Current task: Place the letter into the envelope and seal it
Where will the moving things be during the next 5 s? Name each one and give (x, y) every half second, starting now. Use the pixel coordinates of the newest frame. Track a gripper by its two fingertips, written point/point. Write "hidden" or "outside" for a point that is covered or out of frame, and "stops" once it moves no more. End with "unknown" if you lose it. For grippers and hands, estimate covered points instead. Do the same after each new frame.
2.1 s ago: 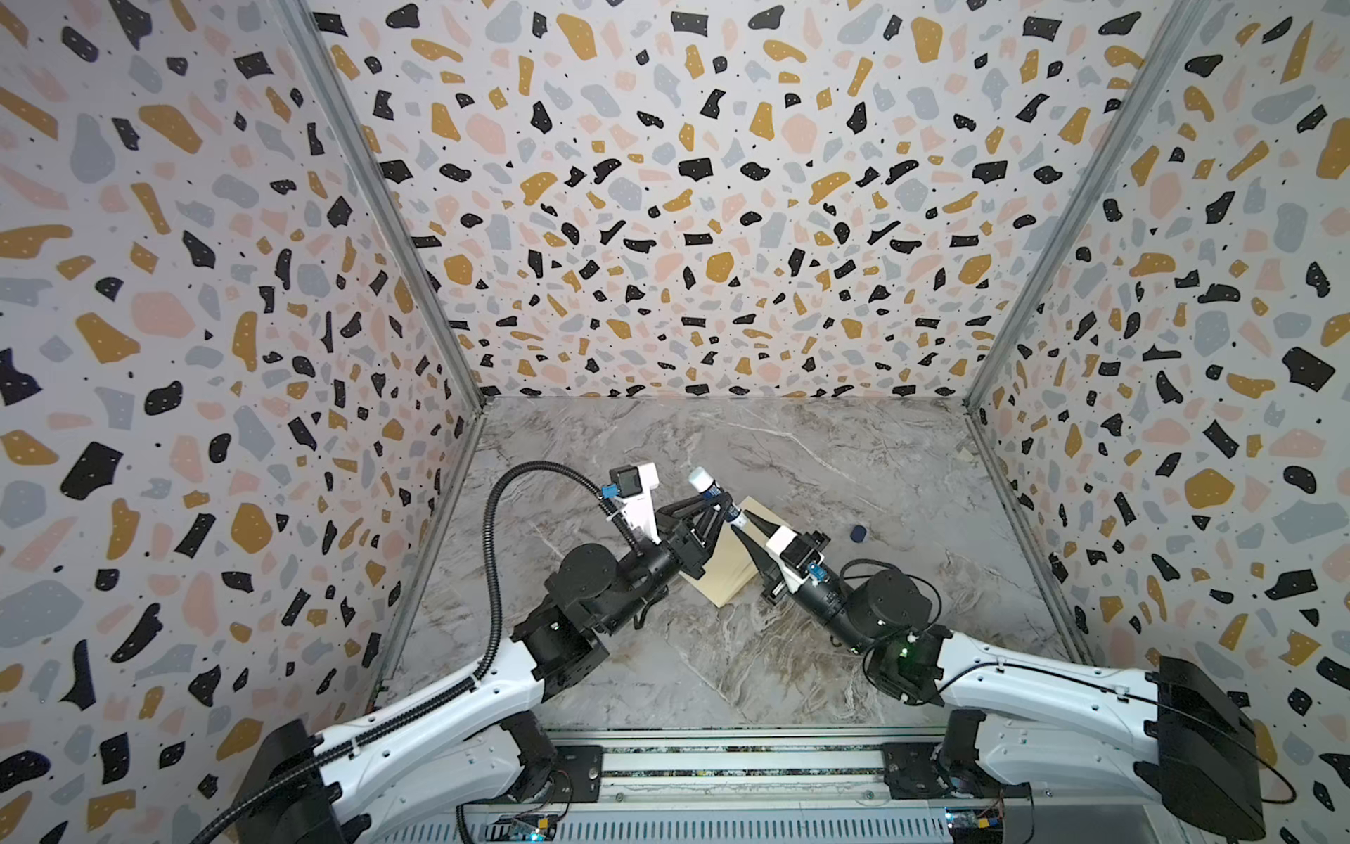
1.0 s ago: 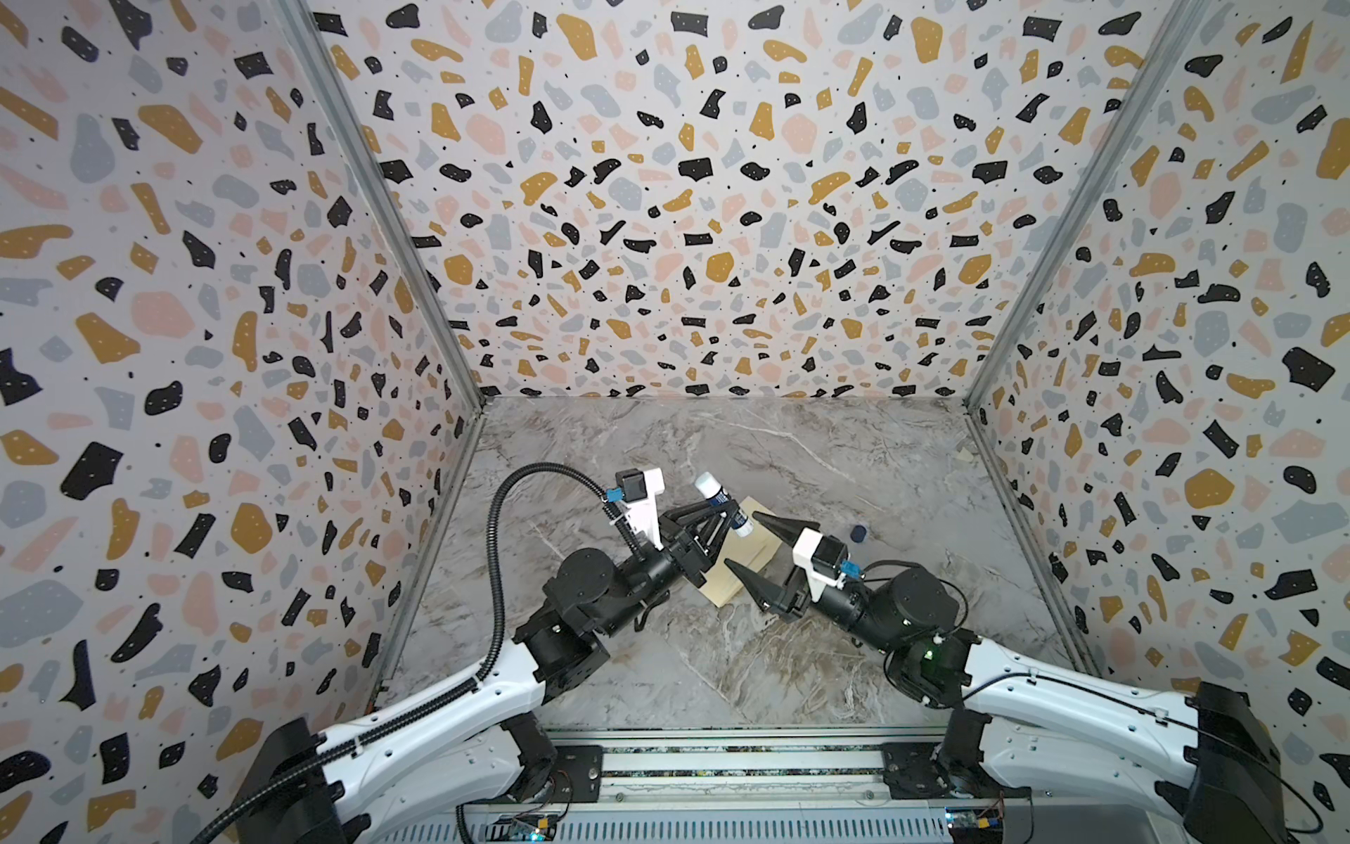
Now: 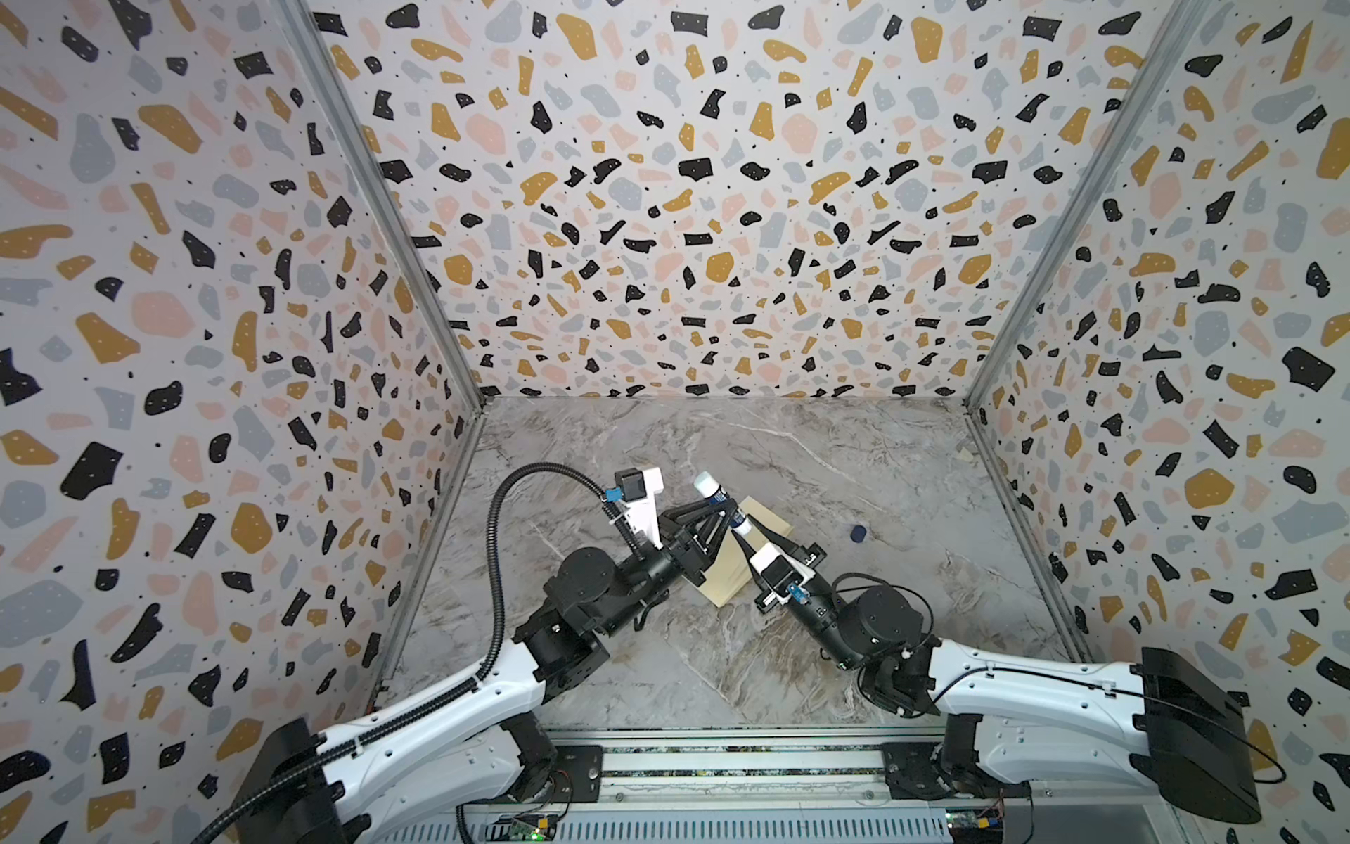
robot's right gripper: (736, 528)/(748, 516) (745, 532)/(752, 518) (745, 539)/(746, 528) (734, 556)/(761, 513) (734, 538)/(758, 514) (736, 533)/(752, 518) (735, 533)/(748, 521) (744, 541)/(748, 527) (742, 545)/(752, 515) (751, 548)/(781, 510) (736, 540)/(762, 512)

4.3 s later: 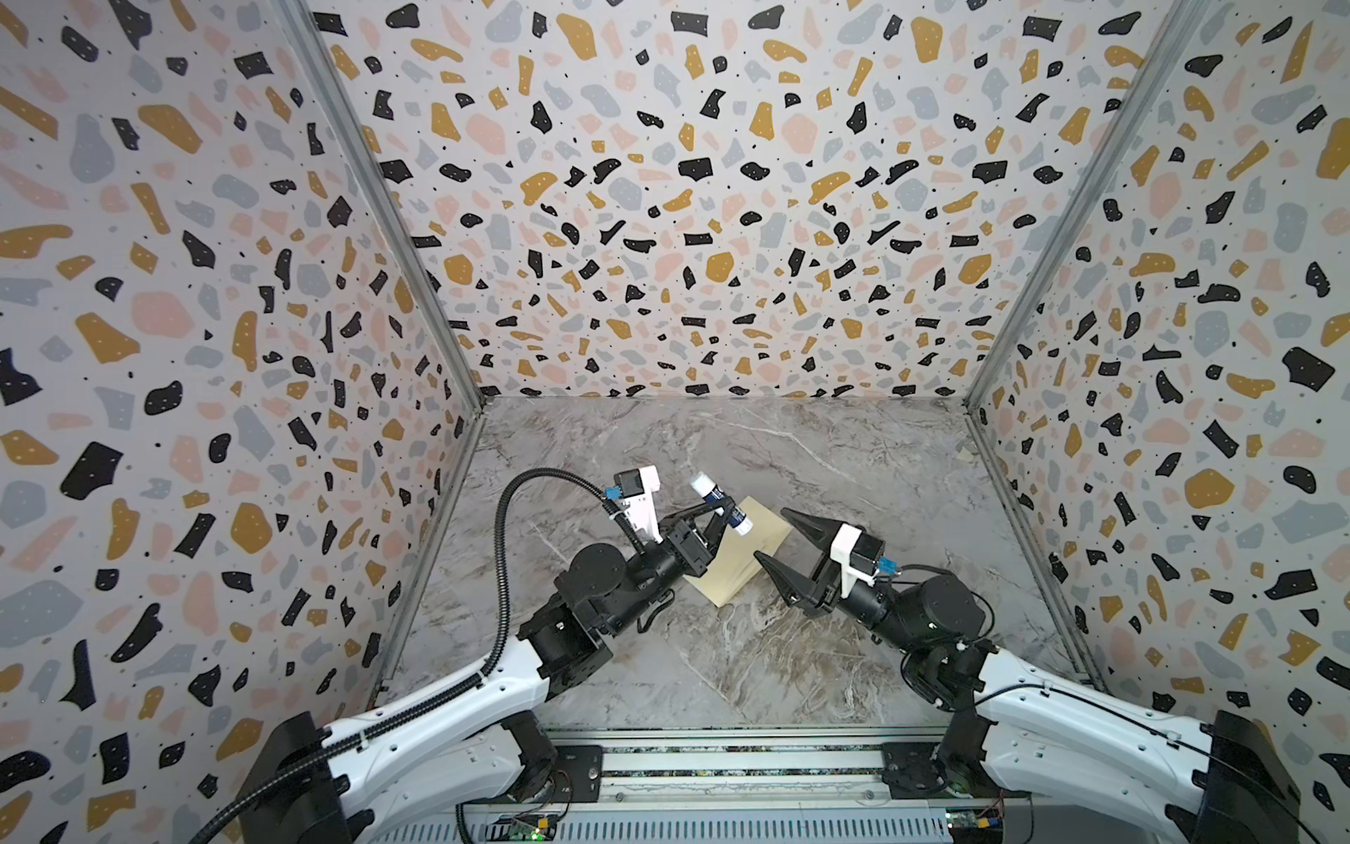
glue stick: (721, 502) (723, 503) (724, 504) (726, 505) (728, 506) (741, 500) (801, 479) (828, 501) (848, 517) stops
robot's left gripper: (725, 503)/(731, 502) (728, 505)/(733, 502) (730, 505)/(734, 502) (731, 506)/(735, 503) (732, 507)/(737, 505) (730, 505)/(740, 501) (687, 474)/(728, 480) (729, 524)/(767, 546) (757, 536)/(782, 557) (767, 557)/(775, 564) (772, 563)/(773, 564)
robot's right gripper: (758, 548)/(783, 510) (734, 549)/(763, 516) (735, 529)/(757, 507) (728, 524)/(746, 506) (725, 518)/(738, 505) (729, 515)/(742, 502) (800, 479)/(815, 470) (827, 502)/(841, 494) (844, 527)/(858, 519) stops

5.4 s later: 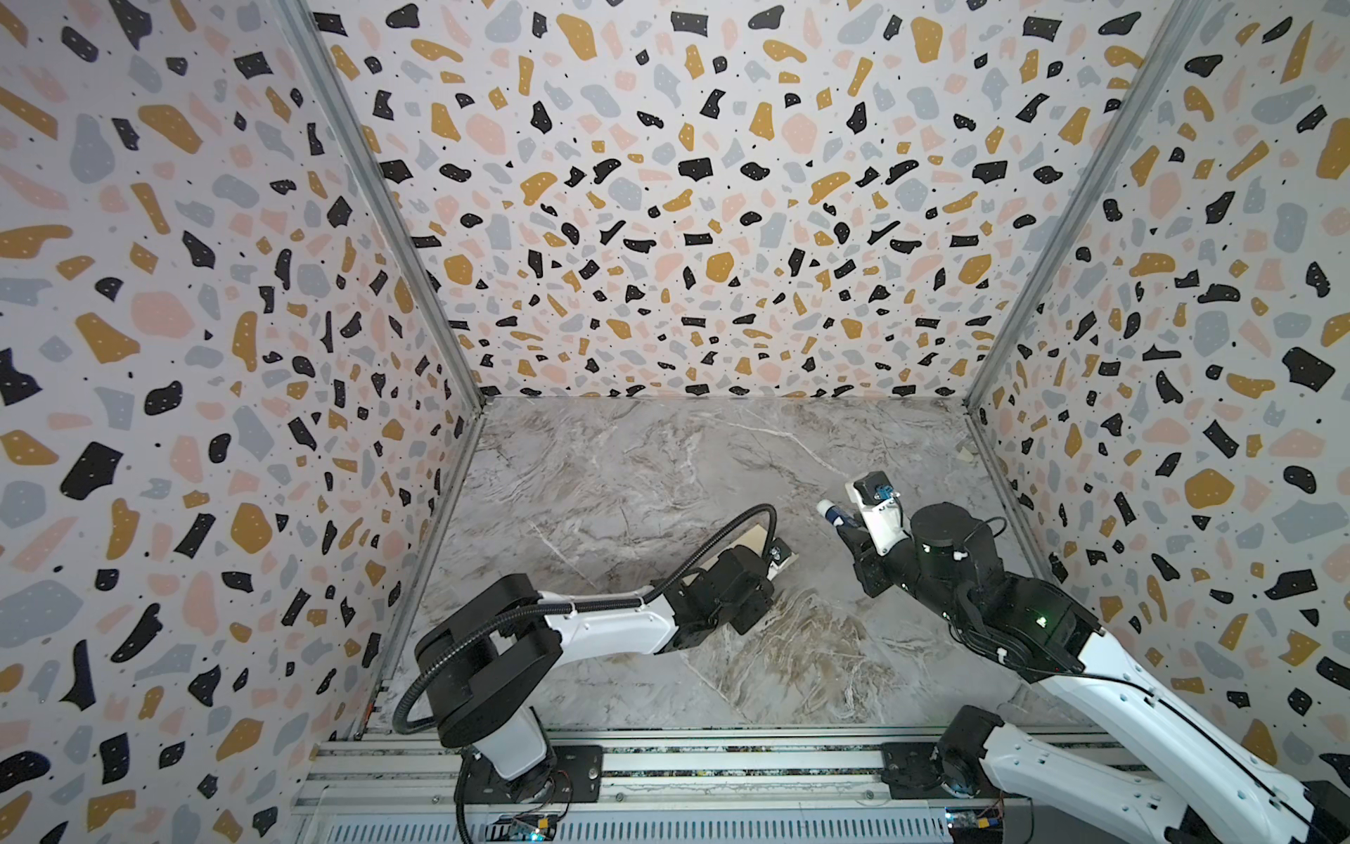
glue stick: (842, 523) (829, 540) (824, 545) (821, 550) (816, 558) (815, 562) (799, 566) (766, 571) (740, 576) (730, 577) (725, 579)
robot's left gripper: (757, 583)/(758, 584) (747, 593)/(758, 608) (750, 583)/(758, 591) (751, 609)/(752, 609) (748, 619)/(749, 619) (745, 627)/(746, 628) (743, 588)/(744, 589) (697, 584)/(698, 585) (697, 604)/(698, 605) (687, 616)/(688, 616) (685, 616)/(686, 616)
robot's right gripper: (840, 528)/(854, 519) (824, 542)/(836, 532) (819, 547)/(830, 537) (814, 549)/(826, 540) (808, 559)/(819, 550) (807, 564)/(818, 554) (795, 573)/(805, 563) (760, 580)/(769, 570) (736, 586)/(744, 576) (727, 587)/(734, 576) (722, 589)/(729, 579)

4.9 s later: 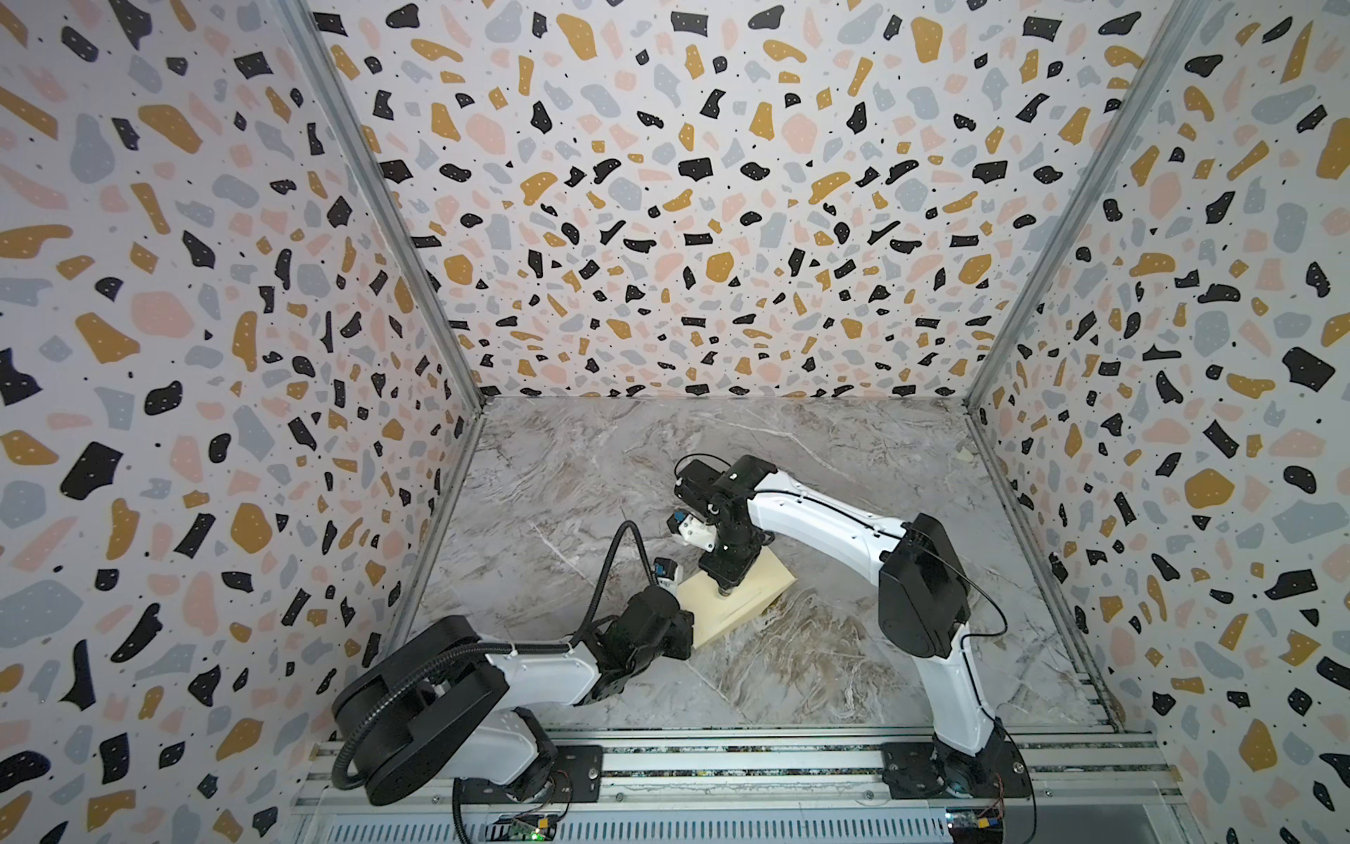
glue stick: (726, 578) (724, 581) (722, 584) (724, 582) (734, 575) (745, 565) (752, 553) (735, 553) (721, 568) (724, 566) (736, 560)
robot's right gripper: (722, 588)/(730, 577) (718, 593)/(725, 582) (718, 596)/(725, 585) (722, 593)/(729, 581) (732, 585)/(740, 575) (753, 573)/(762, 564) (750, 564)/(759, 555) (729, 560)/(738, 550) (721, 578)/(729, 568) (724, 578)/(732, 567) (735, 569)/(744, 559)

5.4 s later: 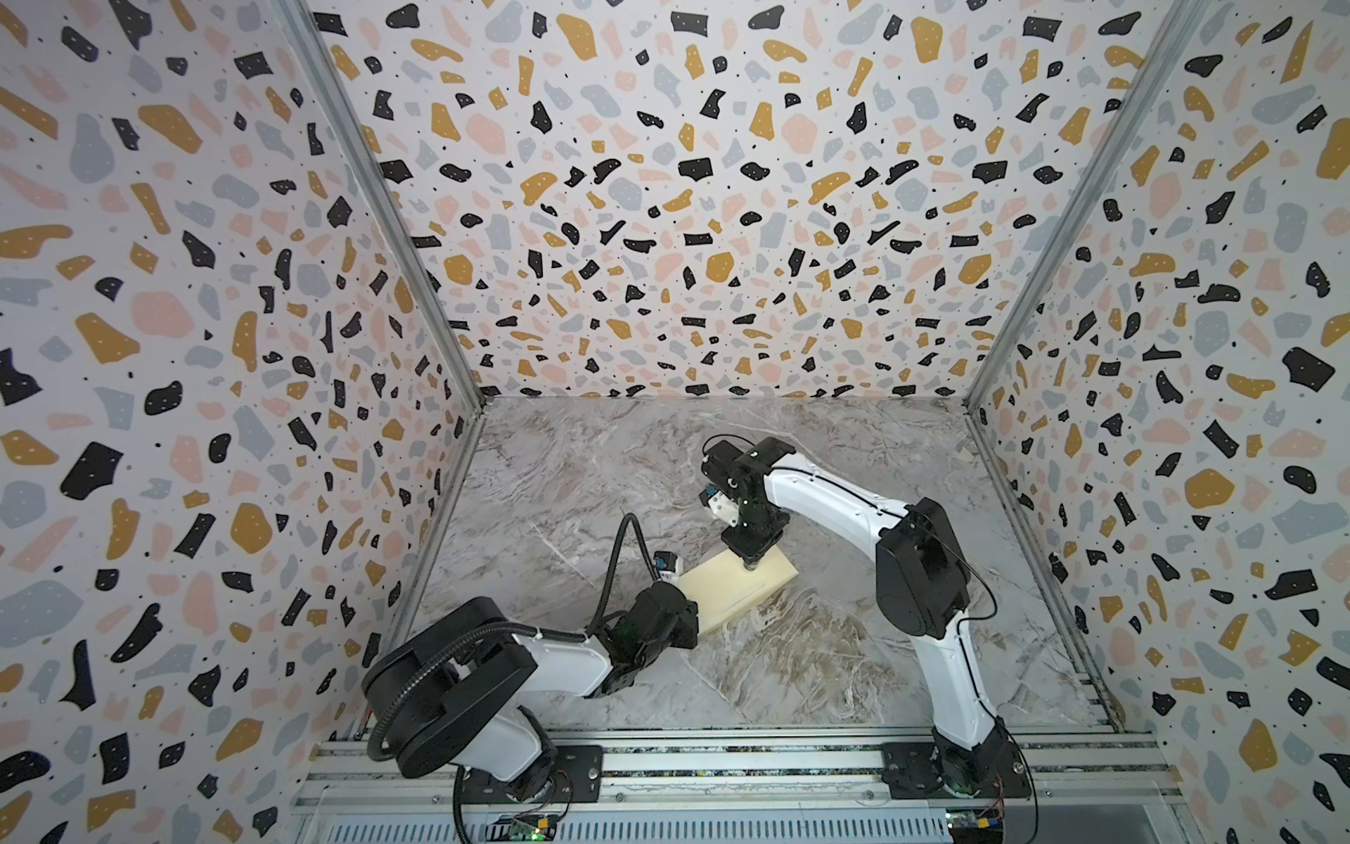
glue stick: (749, 553) (749, 549) (736, 513) (762, 496) (790, 491) (794, 486) (786, 482) (777, 486) (771, 492) stops
robot's left gripper: (688, 607)/(689, 607) (688, 606)/(688, 607) (687, 606)/(688, 606) (683, 562)/(698, 564) (681, 513)/(707, 520) (729, 501)/(745, 506) (750, 493)/(763, 497) (759, 487)/(771, 488) stops
robot's right gripper: (749, 561)/(758, 552) (747, 557)/(756, 548) (729, 519)/(738, 510) (756, 499)/(766, 490) (799, 494)/(810, 487) (798, 487)/(805, 482) (793, 486)/(799, 481) (777, 495)/(783, 490) (772, 499)/(778, 494) stops

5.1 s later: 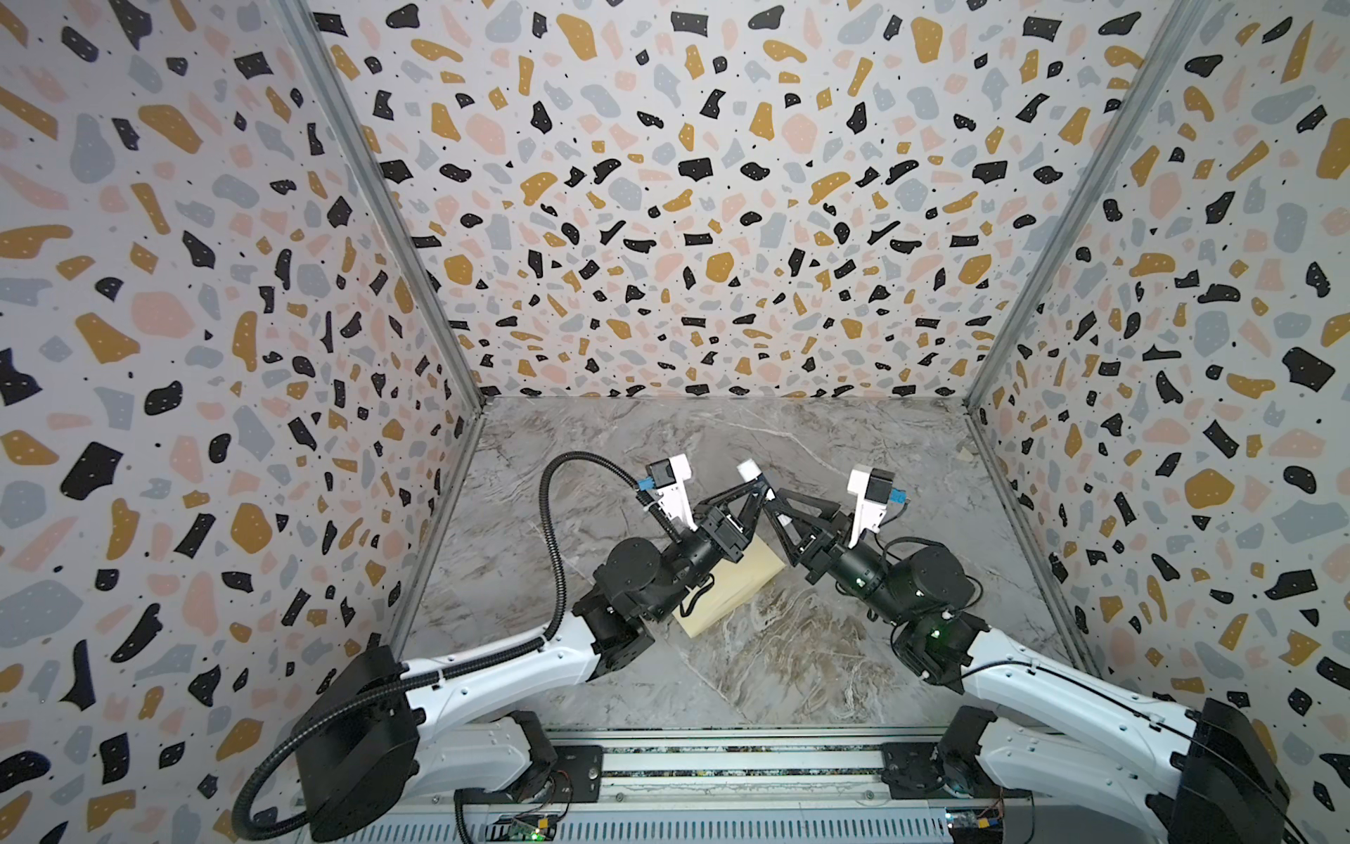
glue stick: (766, 492) (755, 490) (732, 477) (712, 485) (701, 493) (698, 499) (694, 504) (702, 530) (705, 544) (706, 564) (707, 575)
cream envelope: (721, 580) (721, 580) (721, 580) (718, 580) (716, 580) (726, 568) (747, 544) (742, 568) (740, 578) stops
robot's left gripper: (758, 484)/(764, 484) (748, 480)/(755, 480) (726, 467)/(732, 467) (697, 473)/(707, 474) (694, 482)/(705, 484) (692, 485)/(703, 488) (688, 494)/(700, 497) (702, 517)/(713, 521) (706, 533)/(717, 536) (707, 554)/(718, 557) (706, 573)/(716, 574)
robot's right gripper: (767, 504)/(777, 493) (782, 513)/(805, 483) (772, 527)/(790, 507) (751, 582)/(793, 597) (750, 593)/(776, 608) (761, 590)/(763, 591) (782, 535)/(782, 535) (773, 546)/(773, 546) (772, 519)/(787, 517) (810, 545)/(813, 547) (785, 567)/(786, 567)

